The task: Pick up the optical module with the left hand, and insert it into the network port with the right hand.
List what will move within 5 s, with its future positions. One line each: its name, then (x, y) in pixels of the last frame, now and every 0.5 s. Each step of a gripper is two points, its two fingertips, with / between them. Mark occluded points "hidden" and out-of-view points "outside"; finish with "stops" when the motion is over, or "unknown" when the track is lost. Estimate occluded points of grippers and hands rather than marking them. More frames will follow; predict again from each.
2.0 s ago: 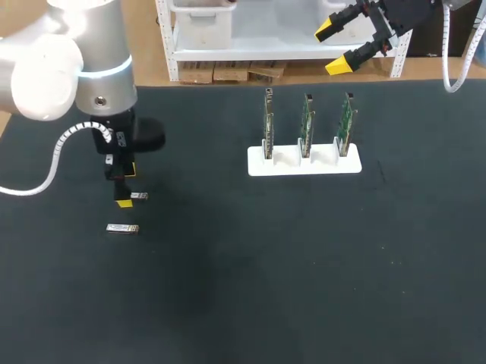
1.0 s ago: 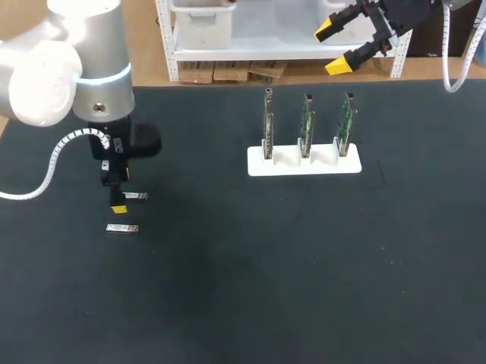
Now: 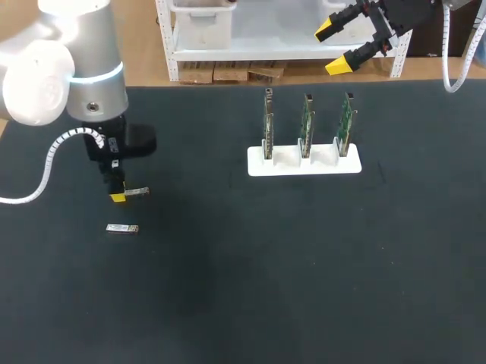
small silver optical module: (134, 193) (122, 167) (109, 142) (109, 130) (112, 120) (128, 95) (143, 70) (147, 65) (153, 59) (166, 45) (177, 32)
robot's left gripper: (120, 196)/(120, 200) (115, 179)/(115, 182) (101, 148)/(99, 152) (97, 152)/(95, 155) (103, 130)/(101, 134) (138, 84)/(136, 89) (145, 74)/(143, 79) (145, 73)/(143, 77) (145, 73)/(143, 78) (163, 56)/(161, 61) (176, 39)/(175, 44)

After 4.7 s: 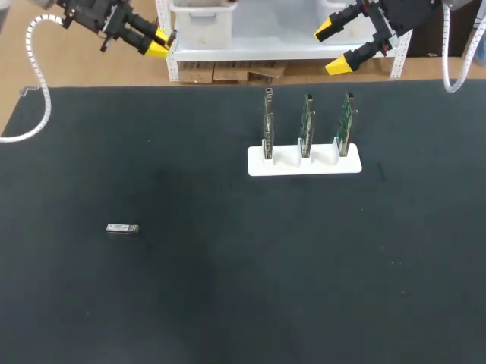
small silver optical module: (171, 39) (180, 27) (183, 23) (195, 41) (210, 65) (216, 51) (221, 40) (221, 39) (230, 42) (253, 52) (260, 45)
robot's left gripper: (170, 47)/(168, 52) (179, 34)/(177, 39) (180, 30)/(179, 35) (200, 55)/(199, 59) (214, 75)/(213, 79) (220, 55)/(219, 60) (225, 49)/(224, 54) (225, 49)/(224, 54) (237, 52)/(236, 57) (258, 62)/(257, 67) (266, 56)/(265, 61)

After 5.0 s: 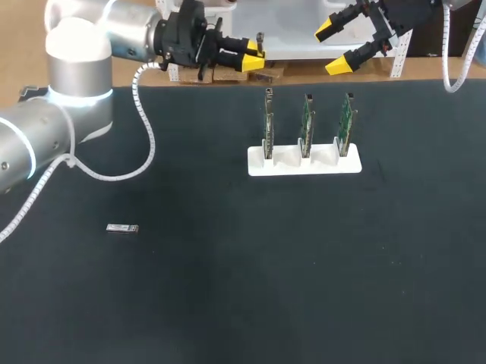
small silver optical module: (260, 45) (267, 45) (271, 40) (271, 32) (269, 31) (267, 26) (270, 27) (281, 33) (287, 38) (293, 43) (300, 46)
robot's left gripper: (266, 56)/(265, 61) (275, 59)/(273, 64) (274, 50)/(272, 55) (272, 42)/(271, 47) (270, 45)/(269, 50) (266, 37)/(265, 42) (269, 39)/(269, 44) (279, 45)/(280, 50) (290, 50)/(292, 55) (296, 57)/(297, 61) (300, 56)/(301, 61)

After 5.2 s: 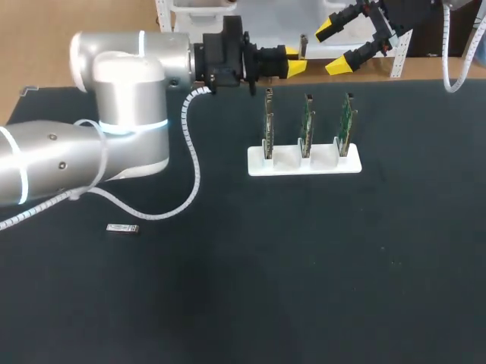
small silver optical module: (303, 47) (307, 49) (311, 54) (315, 58) (315, 61) stops
robot's left gripper: (303, 58)/(304, 63) (307, 61)/(308, 66) (313, 67)/(314, 72) (315, 72)/(316, 76) stops
robot's right gripper: (327, 69)/(317, 39) (327, 69)/(317, 39) (327, 69)/(317, 39) (327, 69)/(317, 39) (327, 69)/(317, 39) (327, 69)/(317, 39) (328, 68)/(318, 37) (325, 67)/(313, 38) (320, 71)/(307, 42) (316, 70)/(304, 42) (310, 59)/(308, 52)

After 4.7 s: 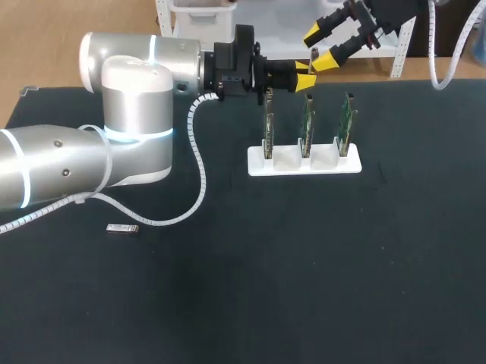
robot's left gripper: (313, 74)/(314, 78) (313, 74)/(313, 78) (312, 70)/(314, 82) (311, 61)/(316, 92) (309, 60)/(315, 92) (300, 59)/(305, 91) (286, 67)/(290, 98) (285, 64)/(290, 95) (289, 60)/(295, 91) (291, 63)/(296, 94) (293, 64)/(298, 95)
robot's right gripper: (314, 66)/(305, 44) (309, 57)/(307, 53) (308, 55)/(306, 51) (308, 53)/(306, 49) (307, 53)/(305, 48) (305, 52)/(303, 48) (302, 52)/(300, 47) (303, 50)/(301, 45) (305, 49)/(304, 44) stops

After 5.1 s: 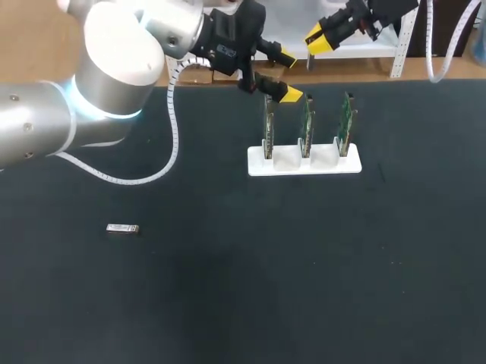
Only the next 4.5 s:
small silver optical module: (311, 58) (313, 66) (314, 74) (313, 77) (312, 81) (311, 85) stops
robot's right gripper: (309, 49)/(307, 44) (312, 56)/(310, 52) (312, 65)/(310, 61) (312, 75)/(310, 70) (309, 79)/(308, 75) stops

